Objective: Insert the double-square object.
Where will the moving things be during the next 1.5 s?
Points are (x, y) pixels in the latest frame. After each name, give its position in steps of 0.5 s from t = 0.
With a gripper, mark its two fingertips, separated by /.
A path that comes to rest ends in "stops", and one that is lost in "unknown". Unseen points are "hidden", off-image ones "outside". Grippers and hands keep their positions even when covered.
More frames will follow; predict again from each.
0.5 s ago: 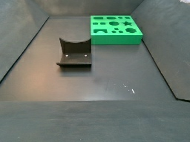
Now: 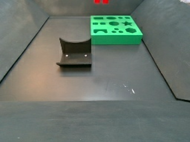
red double-square peg: (102, 1) (102, 7) (100, 12) (98, 18)
robot gripper: outside (94, 5)/(110, 5) (93, 11)/(108, 11) (91, 17)/(106, 17)

